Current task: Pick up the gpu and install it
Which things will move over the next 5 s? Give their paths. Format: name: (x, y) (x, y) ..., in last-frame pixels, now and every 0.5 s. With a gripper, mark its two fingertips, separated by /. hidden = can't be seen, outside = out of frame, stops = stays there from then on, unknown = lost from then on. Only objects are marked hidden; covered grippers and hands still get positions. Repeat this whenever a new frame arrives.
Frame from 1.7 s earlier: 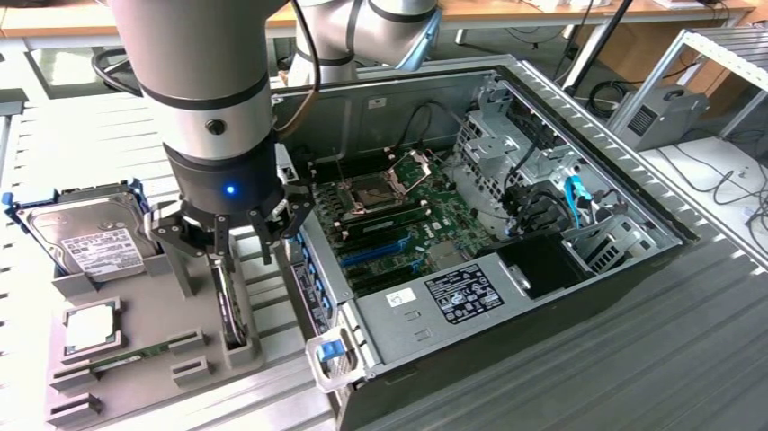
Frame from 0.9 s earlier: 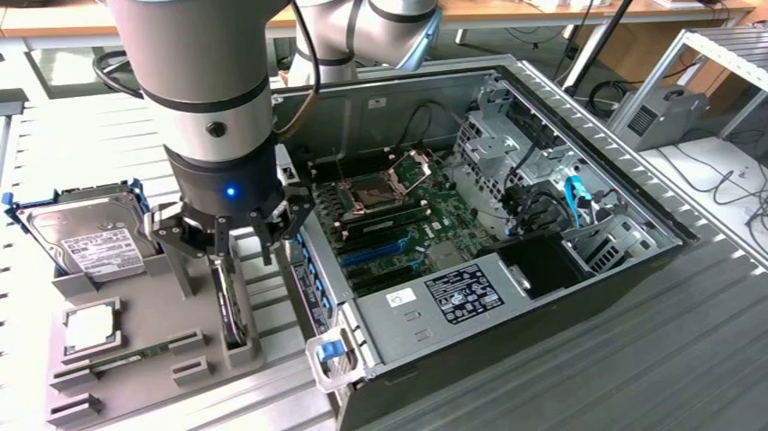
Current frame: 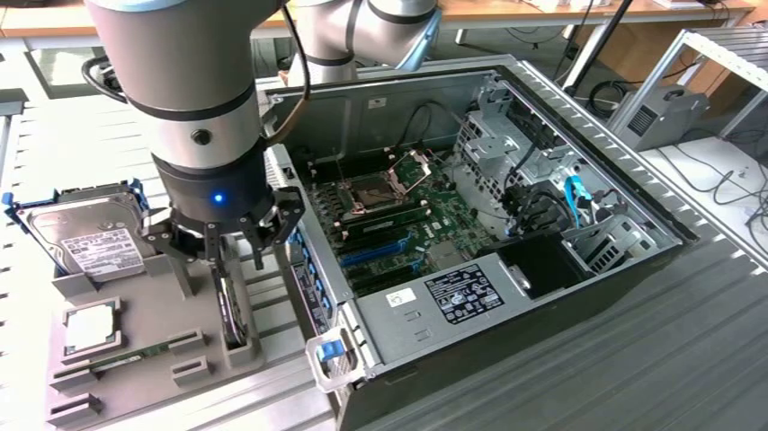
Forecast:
gripper: (258, 264)/(226, 271) (253, 267)/(221, 274) (247, 268)/(216, 275) (241, 269)/(210, 276) (238, 271)/(207, 278) (235, 269)/(205, 276) (231, 270)/(202, 277) (232, 274)/(203, 281) stops

